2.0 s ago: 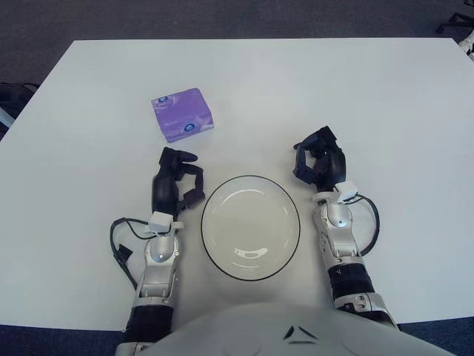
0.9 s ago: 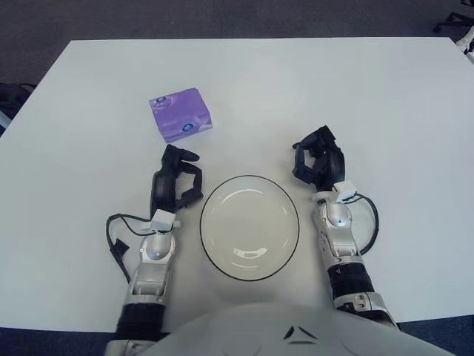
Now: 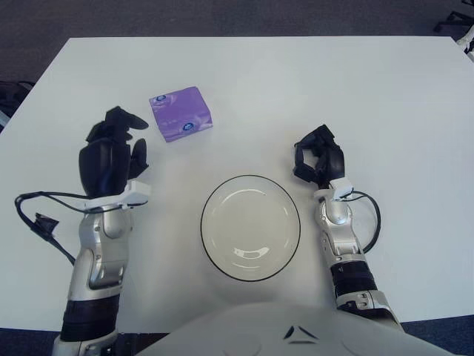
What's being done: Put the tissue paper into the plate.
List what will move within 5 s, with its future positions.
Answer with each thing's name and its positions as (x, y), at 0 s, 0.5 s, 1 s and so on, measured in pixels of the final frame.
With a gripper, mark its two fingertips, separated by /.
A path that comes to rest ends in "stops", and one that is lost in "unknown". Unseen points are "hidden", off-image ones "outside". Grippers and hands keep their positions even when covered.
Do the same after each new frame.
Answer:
purple tissue pack: (181, 114) (181, 114) (181, 114) (181, 114) (181, 114) (181, 114) (181, 114) (181, 114) (180, 113) (175, 107) (168, 104)
left gripper: (141, 139)/(147, 125) (132, 111)/(117, 82) (141, 104)/(110, 39) (156, 110)/(148, 40) (166, 116)/(171, 50) (173, 121)/(185, 66) (190, 126)/(201, 79) (198, 133)/(213, 90) (201, 134)/(216, 92) (201, 134)/(207, 86) (198, 131)/(195, 80)

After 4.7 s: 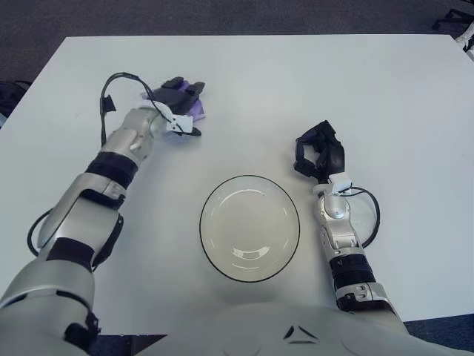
purple tissue pack: (173, 105) (165, 104) (157, 103) (152, 104) (150, 105) (147, 106) (147, 106) (148, 104) (156, 97) (167, 89) (176, 89)
left gripper: (201, 133)/(203, 84) (197, 130)/(190, 78) (193, 126)/(177, 73) (186, 122)/(172, 75) (178, 116)/(173, 83) (170, 111)/(174, 91) (169, 111)/(175, 93) (168, 111)/(176, 94) (174, 108)/(180, 91) (183, 106)/(191, 90) (189, 111)/(201, 96)

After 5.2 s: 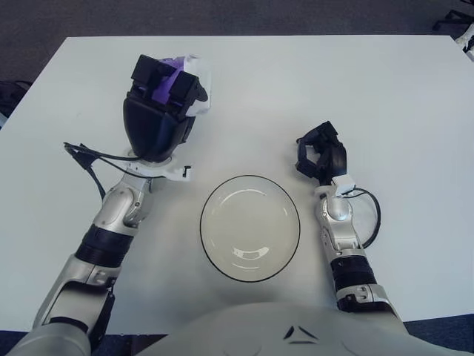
purple tissue pack: (179, 88) (220, 121) (248, 158) (260, 166) (267, 184) (267, 196) (263, 191) (263, 187) (268, 200) (265, 224) (259, 238)
left gripper: (192, 113)/(205, 99) (221, 147)/(234, 137) (231, 188)/(247, 183) (241, 193)/(260, 199) (246, 207)/(264, 220) (245, 217)/(262, 230) (239, 212)/(260, 222) (239, 209)/(261, 218) (238, 225)/(275, 223) (227, 243)/(294, 222) (217, 247)/(306, 213)

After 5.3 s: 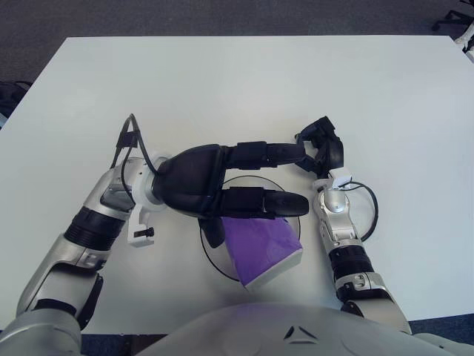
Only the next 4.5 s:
left gripper: (215, 246)/(307, 208) (214, 224)/(281, 192) (213, 202)/(255, 177) (213, 180)/(228, 161) (205, 154)/(217, 139) (179, 114)/(182, 107) (162, 129)/(163, 123) (165, 130)/(166, 126) (169, 134)/(171, 129) (174, 137)/(175, 132)

